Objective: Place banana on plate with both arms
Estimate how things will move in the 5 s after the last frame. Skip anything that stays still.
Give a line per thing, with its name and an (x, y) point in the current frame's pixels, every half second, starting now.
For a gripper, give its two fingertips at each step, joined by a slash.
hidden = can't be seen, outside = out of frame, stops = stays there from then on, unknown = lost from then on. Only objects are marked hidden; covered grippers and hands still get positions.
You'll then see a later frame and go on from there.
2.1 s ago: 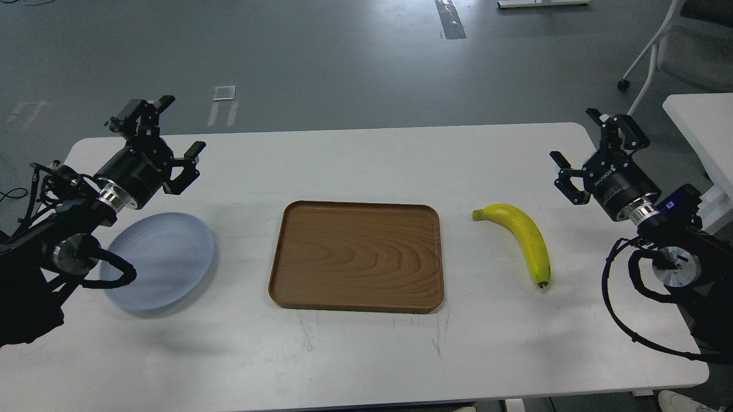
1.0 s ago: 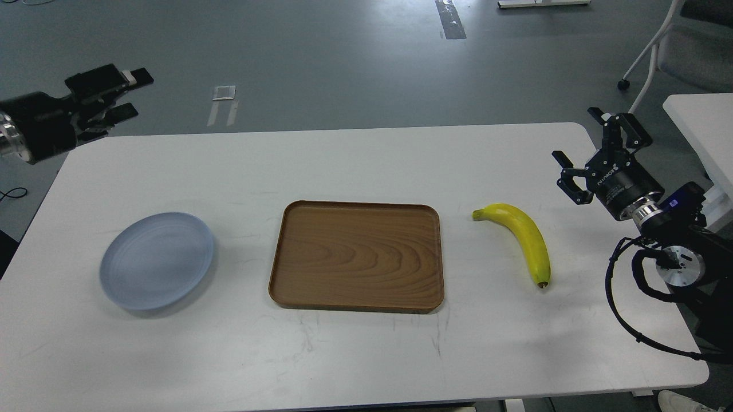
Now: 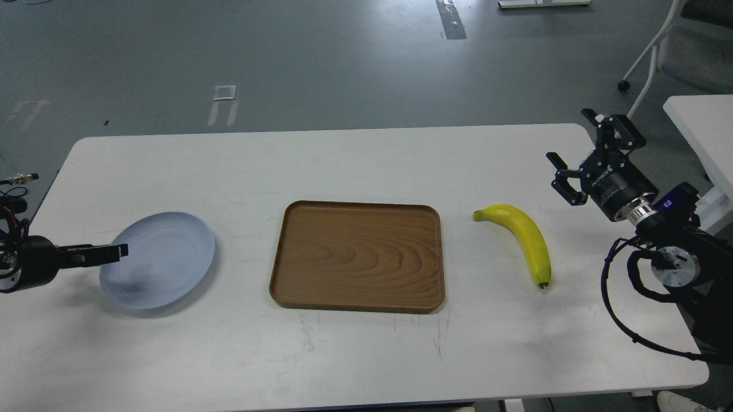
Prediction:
light blue plate: (158, 261) (158, 261) (161, 260) (180, 222) (239, 214) (310, 222) (369, 231) (368, 243) (370, 254) stops
robot's left gripper: (127, 247)/(88, 250) (128, 259)/(104, 262) (116, 257)/(116, 257) (129, 225)/(129, 225) (217, 165)/(217, 165) (318, 185)/(318, 185) (332, 206)/(332, 206) (337, 215)/(329, 214) (346, 205)/(315, 203) (245, 36)/(262, 85) (176, 99)/(208, 139)

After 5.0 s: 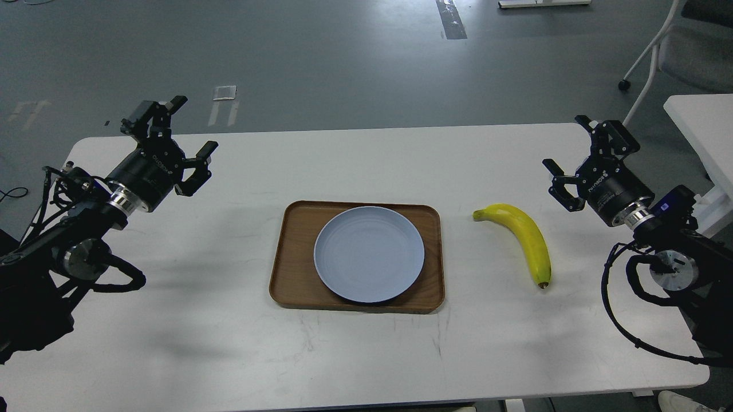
yellow banana: (521, 238) (521, 238) (521, 238) (521, 238) (521, 237) (521, 236) (465, 226) (380, 231) (381, 238) (378, 241) (376, 243)
robot's left gripper: (176, 97)/(208, 138) (170, 100)/(202, 141) (169, 97)/(201, 138) (163, 95)/(196, 136) (158, 93)/(190, 134) (157, 92)/(190, 134) (151, 88)/(185, 130) (146, 84)/(180, 127) (142, 84)/(176, 126) (139, 83)/(174, 126) (150, 87)/(184, 129)
robot's right gripper: (578, 120)/(547, 160) (539, 106)/(527, 149) (507, 156)/(537, 165) (513, 218)/(548, 208) (510, 238)/(540, 226) (521, 238)/(523, 237) (464, 180)/(466, 179) (378, 231)/(381, 229) (374, 243)/(397, 229) (374, 171)/(407, 172) (481, 99)/(474, 140)

